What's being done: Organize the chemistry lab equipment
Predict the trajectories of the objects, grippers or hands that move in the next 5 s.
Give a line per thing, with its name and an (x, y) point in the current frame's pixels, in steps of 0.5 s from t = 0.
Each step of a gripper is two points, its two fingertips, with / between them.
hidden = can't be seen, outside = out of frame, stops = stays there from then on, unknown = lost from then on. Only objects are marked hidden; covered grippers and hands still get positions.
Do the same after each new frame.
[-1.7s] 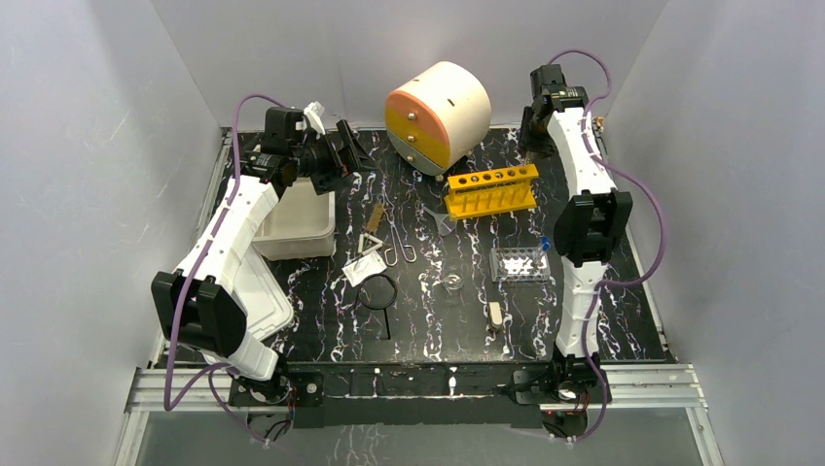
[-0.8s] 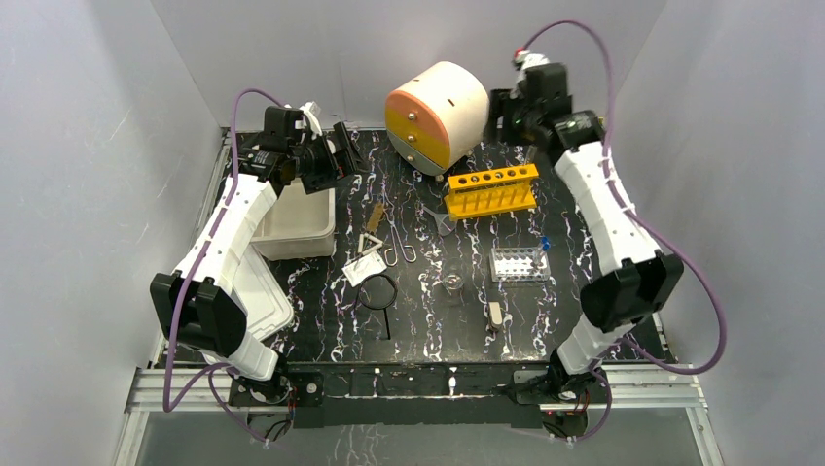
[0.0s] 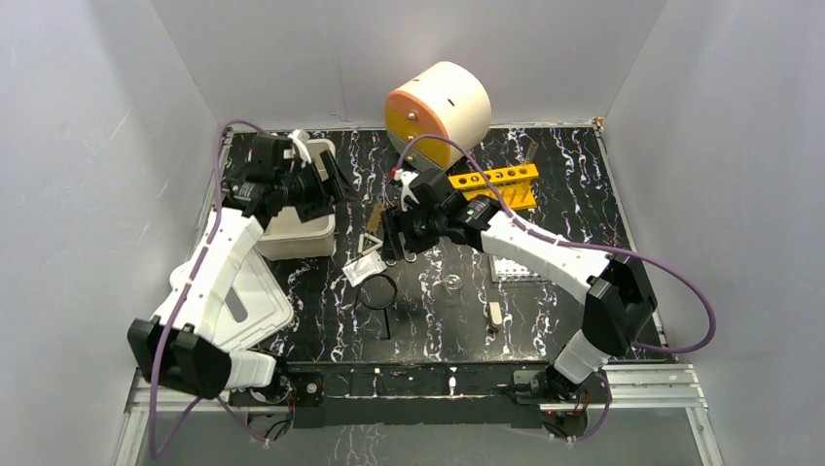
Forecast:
black wire tripod stand: (378, 299) (378, 298) (379, 298) (380, 290) (386, 226) (339, 162) (292, 155) (309, 177) (320, 166) (318, 165) hidden
robot's left gripper: (335, 210)/(361, 197) (347, 279)/(373, 275) (354, 298)/(370, 296) (360, 299)/(365, 298) (367, 283)/(371, 283) (374, 205)/(376, 204) (315, 141)/(317, 140) (280, 155)/(281, 154) (299, 168)/(300, 167) (312, 157)/(313, 156) (298, 176)/(308, 166)
robot's right gripper: (383, 256)/(404, 247) (427, 237)/(451, 244) (435, 247)/(458, 254) (435, 244)/(457, 251) (433, 236)/(456, 241) (441, 225)/(464, 228) (440, 222)/(464, 222) (433, 216)/(457, 216) (430, 218)/(454, 217) (429, 212)/(453, 211) (425, 209)/(449, 208)

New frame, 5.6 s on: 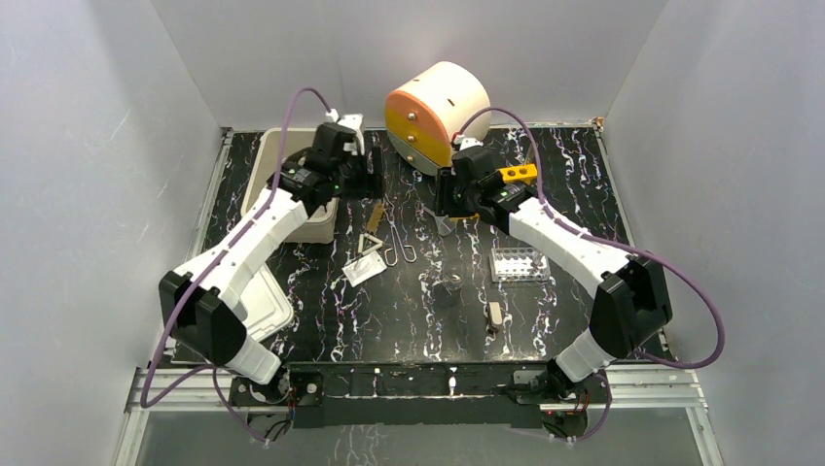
brown test tube brush: (378, 212) hidden hidden hidden hidden hidden hidden hidden (290, 188) (290, 188) hidden
robot's left gripper: (354, 187)/(384, 187) (358, 237)/(369, 238) (362, 245)/(368, 245) (363, 243)/(367, 244) (367, 226)/(368, 227) (329, 171)/(330, 171) (274, 174)/(275, 174) (280, 197)/(281, 197) (271, 186)/(286, 185) (315, 146)/(353, 156) (397, 202)/(429, 218)
robot's right gripper: (434, 207)/(447, 206) (447, 216)/(458, 217) (447, 217)/(460, 219) (446, 216)/(460, 218) (446, 214)/(460, 216) (445, 212)/(459, 213) (438, 208)/(453, 210) (433, 207)/(450, 207) (433, 211)/(451, 211) (446, 197)/(466, 198) (481, 182)/(506, 187)

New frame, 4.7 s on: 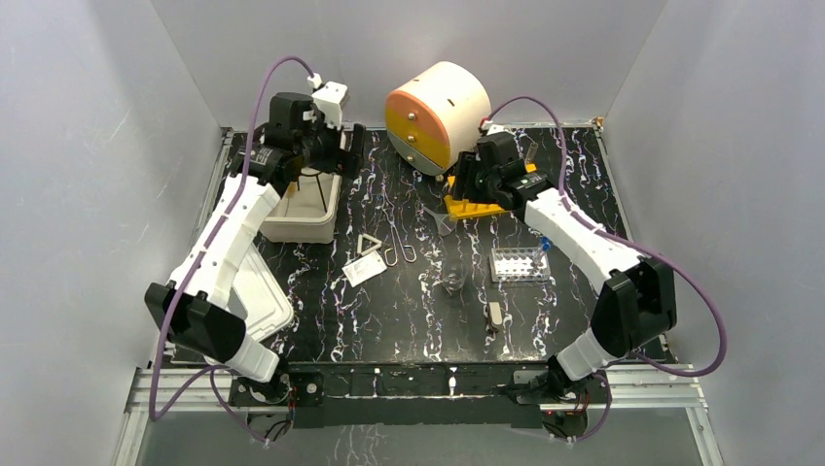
robot's left gripper: (328, 151)/(365, 163) (412, 218)/(443, 235) (435, 251)/(466, 269) (445, 260)/(473, 279) (445, 264)/(463, 276) (446, 243)/(464, 254) (362, 160)/(384, 163) (286, 175)/(308, 171) (299, 205)/(319, 202) (314, 213)/(333, 209) (317, 210)/(337, 205)
robot's right gripper: (453, 192)/(474, 194) (493, 181)/(518, 188) (516, 184)/(542, 194) (515, 190)/(541, 201) (514, 190)/(540, 201) (514, 189)/(539, 199) (513, 188)/(538, 198) (511, 191)/(535, 201) (509, 187)/(534, 197) stops

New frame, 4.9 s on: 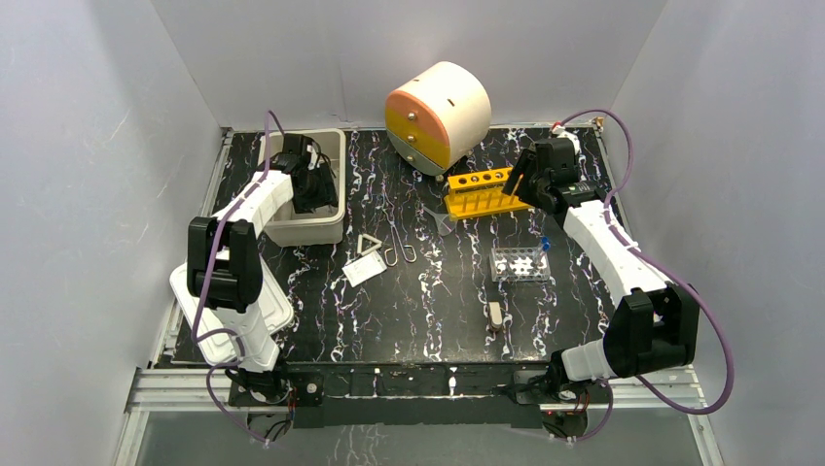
metal crucible tongs: (396, 234) (396, 234) (396, 234) (396, 234) (396, 234) (396, 234) (396, 234) (397, 233) (399, 228) (399, 218) (395, 215)
robot's left gripper: (317, 211)/(336, 205) (316, 210)/(337, 205) (309, 200)/(338, 193) (297, 174)/(333, 162) (295, 175)/(327, 155) (268, 197)/(302, 175) (273, 203)/(309, 182) (273, 207)/(309, 186) (289, 202)/(324, 184) (314, 208)/(346, 193) (369, 205)/(390, 195)
robot's right gripper: (507, 186)/(532, 196) (504, 186)/(528, 195) (500, 181)/(523, 188) (458, 185)/(484, 185) (389, 190)/(412, 184) (365, 183)/(382, 178) (374, 192)/(389, 188) (382, 192)/(389, 189) (384, 190)/(384, 190) (384, 160)/(384, 160) (382, 147)/(382, 147)

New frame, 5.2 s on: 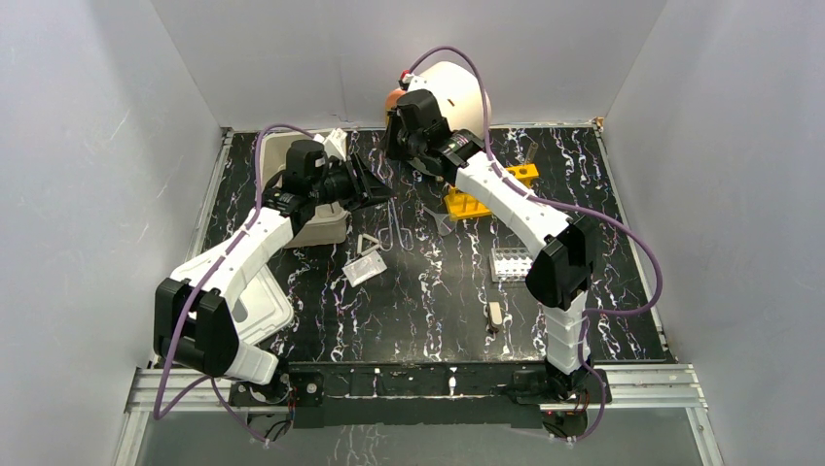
metal crucible tongs: (393, 214) (390, 213) (346, 206) (298, 198) (283, 196) (286, 198) (289, 201) stops
robot's left gripper: (387, 198)/(395, 193) (392, 195)/(393, 194) (350, 177)/(352, 177) (296, 170)/(297, 170) (279, 173)/(281, 173) (286, 184)/(288, 183) (287, 187)/(291, 186) (281, 180)/(296, 176) (284, 158)/(314, 147) (329, 172)/(355, 167) (340, 174)/(368, 168)
robot's right gripper: (382, 146)/(382, 146) (382, 145)/(384, 145) (402, 120)/(426, 122) (405, 122)/(428, 124) (406, 130)/(429, 131) (407, 139)/(429, 140) (405, 144)/(426, 144) (403, 148)/(424, 148) (404, 195)/(429, 187) (434, 216)/(457, 216) (438, 214)/(458, 216)

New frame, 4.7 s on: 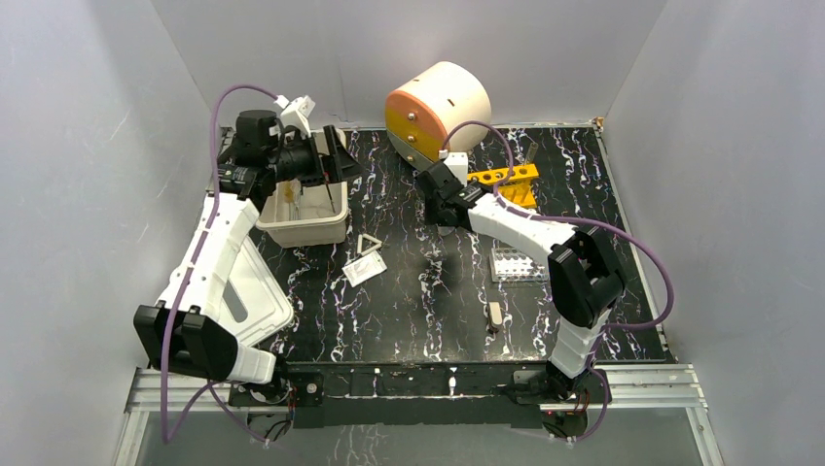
clear plastic funnel: (441, 221) (441, 221) hidden hidden (414, 193) (401, 173) (387, 174) (378, 177) (354, 184) (316, 194) (291, 203)
robot's left gripper: (339, 174)/(365, 169) (339, 170)/(367, 165) (341, 170)/(369, 165) (341, 170)/(369, 165) (342, 172)/(370, 165) (357, 183)/(379, 162) (371, 164)/(373, 161) (370, 163)/(371, 162) (307, 151)/(309, 150) (284, 188)/(286, 187) (278, 171)/(280, 170)
robot's right gripper: (437, 217)/(459, 217) (438, 216)/(456, 217) (438, 214)/(446, 214) (441, 216)/(441, 216) (428, 207)/(428, 207) (406, 179)/(406, 179) (393, 180)/(393, 180) (387, 180)/(397, 180) (390, 176)/(407, 176) (394, 176)/(411, 177) (396, 179)/(414, 180)

